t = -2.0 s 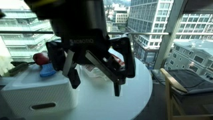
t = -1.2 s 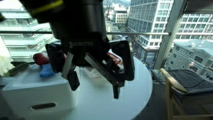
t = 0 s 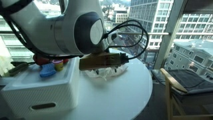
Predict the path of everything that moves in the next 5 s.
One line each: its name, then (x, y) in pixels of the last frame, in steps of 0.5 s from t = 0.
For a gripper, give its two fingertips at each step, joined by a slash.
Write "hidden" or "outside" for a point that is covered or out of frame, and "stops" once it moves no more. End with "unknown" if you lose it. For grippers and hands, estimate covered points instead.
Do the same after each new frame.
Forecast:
white plastic bag with red logo: (104, 66) (104, 66) (104, 66) (104, 66) (109, 67) (110, 76) (112, 84) (114, 92) stops
gripper: (115, 71)/(98, 73) (112, 60)/(99, 63) (108, 66)/(98, 66) (108, 66)/(101, 66) (110, 67)/(109, 68) (115, 71)/(114, 72) (115, 77)/(113, 78) (112, 89)/(107, 90) (114, 74)/(101, 75) (95, 51)/(82, 51) (80, 52)/(66, 49)

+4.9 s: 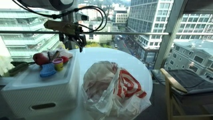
small red toy strawberry: (65, 60) (65, 60) (65, 60) (65, 60) (66, 59) (67, 63) (67, 61) stops
gripper: (81, 52)/(68, 49) (71, 53)/(56, 50) (70, 57)/(55, 55) (71, 61)/(56, 60) (71, 60)/(64, 60) (82, 55)/(82, 55) (91, 59)/(85, 59) (79, 50)/(65, 48) (71, 57)/(57, 54) (71, 61)/(56, 59) (74, 62)/(60, 61)

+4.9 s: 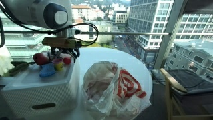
small red toy strawberry: (67, 60) (69, 60) (78, 59) (97, 62) (102, 77) (106, 86) hidden hidden hidden hidden hidden
gripper: (74, 62)/(60, 61) (74, 61)/(66, 61) (83, 58)/(75, 59) (103, 63)/(96, 64) (109, 82)/(101, 82) (110, 71)/(97, 72) (87, 48)/(74, 47) (74, 47)/(58, 46) (70, 53)/(52, 52) (69, 61)/(51, 60) (68, 65)/(52, 65)

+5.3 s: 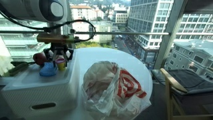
yellow tub with pink lid: (61, 64) (72, 57) (87, 62) (98, 73) hidden hidden hidden hidden hidden hidden hidden
blue sponge: (48, 69) (49, 69) (50, 69) (50, 69) (50, 69) (50, 69) (50, 69) (50, 69) (50, 69) (54, 68) (61, 67)
gripper: (67, 66)/(56, 66) (73, 60)/(66, 60) (93, 61)/(86, 61) (107, 82)/(100, 82) (112, 85)/(100, 84) (100, 59)/(86, 59) (70, 56)/(54, 54) (62, 61)/(43, 60) (64, 66)/(47, 68) (63, 67)/(51, 69) (64, 67)/(61, 67)

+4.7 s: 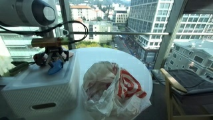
blue sponge: (56, 67) (63, 67) (75, 63) (89, 62) (98, 74) (105, 83) (104, 87) (103, 88) stops
gripper: (63, 67)/(53, 69) (68, 66)/(65, 67) (79, 64)/(77, 64) (98, 58)/(96, 59) (101, 75)/(100, 75) (111, 83)/(110, 83) (113, 75)/(104, 77) (97, 57)/(85, 59) (69, 51)/(55, 50) (57, 47)/(40, 44) (54, 52)/(35, 51)

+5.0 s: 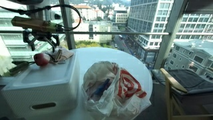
plush radish with leaves and cardboard tag: (38, 61) (38, 62) (39, 62) (52, 56) (66, 41) (80, 29) (90, 37) (93, 57) (96, 77) (96, 80) (100, 82)
gripper: (54, 52)/(35, 51) (53, 57)/(36, 57) (52, 59)/(43, 60) (60, 52)/(57, 52) (72, 35)/(69, 34) (84, 22)/(81, 21) (94, 28)/(91, 28) (96, 51)/(93, 51) (101, 69)/(98, 68) (101, 73)/(98, 72) (104, 70)/(102, 70)

